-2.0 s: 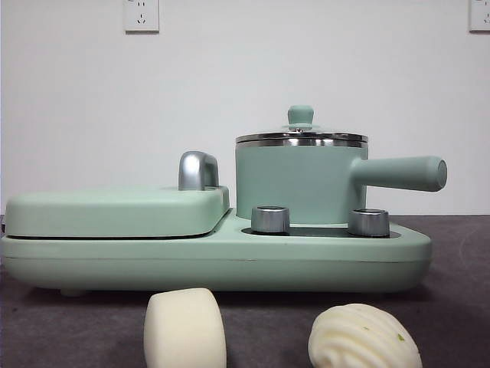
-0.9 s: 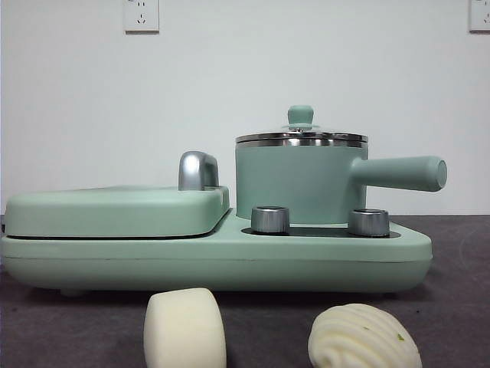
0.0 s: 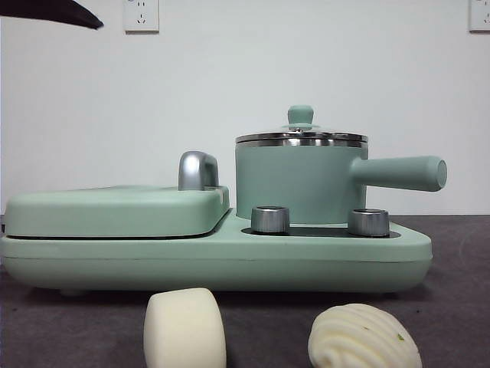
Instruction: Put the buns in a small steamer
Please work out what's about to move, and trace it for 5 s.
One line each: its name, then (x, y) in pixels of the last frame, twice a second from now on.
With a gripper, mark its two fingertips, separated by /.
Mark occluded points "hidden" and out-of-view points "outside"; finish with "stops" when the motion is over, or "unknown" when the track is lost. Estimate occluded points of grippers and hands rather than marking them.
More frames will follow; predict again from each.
glass lid with green knob: (302, 127) (302, 127) (302, 127) (302, 127) (302, 127) (301, 127) (272, 103) (210, 52) (166, 39) (155, 41) (155, 41)
smooth white bun: (185, 332) (185, 332) (185, 332) (185, 332) (185, 332) (185, 332) (185, 332) (185, 332) (185, 332) (186, 331) (217, 258)
left gripper: (97, 28)/(103, 25) (154, 45)/(182, 1) (211, 91)/(257, 48) (256, 101)/(303, 76) (285, 120)/(323, 110) (288, 124)/(315, 120) (259, 97)/(283, 95) (198, 40)/(220, 38) (155, 26)/(177, 25) (144, 29)/(166, 28) (144, 29)/(166, 28)
right gripper: outside outside outside outside outside outside outside (325, 0)/(367, 10) (201, 175)/(297, 185) (142, 322)/(235, 314) (193, 256)/(240, 246)

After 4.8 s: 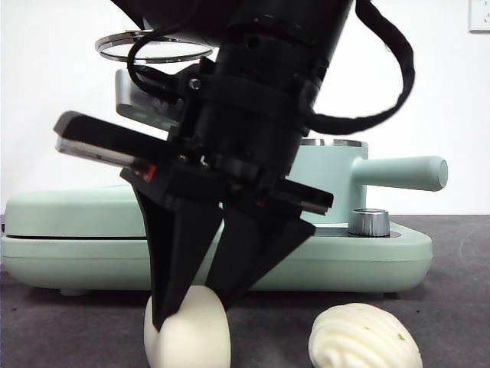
smooth white bun: (188, 330) (254, 169) hidden hidden hidden hidden hidden hidden hidden hidden hidden
ridged twisted bun: (364, 341) (364, 341) (364, 341) (364, 341) (364, 341) (364, 341) (364, 341) (365, 342) (339, 178) (327, 122) (328, 143)
right gripper: (158, 330)/(214, 316) (236, 166)/(271, 160) (270, 138)/(298, 136) (255, 98)/(298, 110) outside (355, 120)/(446, 147) (318, 242)/(419, 242) (322, 344)/(391, 320) (313, 188)/(355, 172) (309, 123)/(336, 118) (311, 148)/(335, 147)

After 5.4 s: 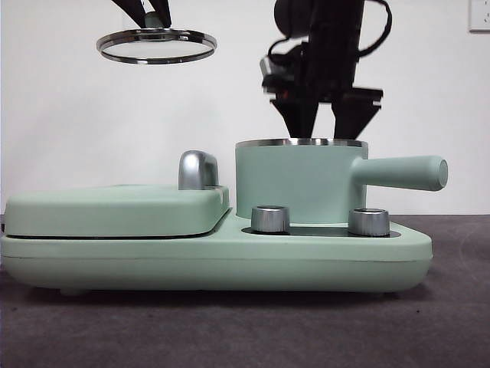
glass lid with green knob: (156, 41) (156, 41) (199, 30) (276, 35) (301, 107) (300, 125) stops
left gripper: (145, 28)/(168, 27) (145, 28)/(168, 27) (184, 14)/(208, 11) (254, 19)/(283, 13) (287, 98)/(311, 93) (287, 121)/(311, 116) (279, 127)/(314, 119) (242, 70)/(294, 60) outside outside outside
right gripper: (304, 157)/(339, 158) (290, 68)/(340, 75) outside outside outside outside outside outside outside outside outside

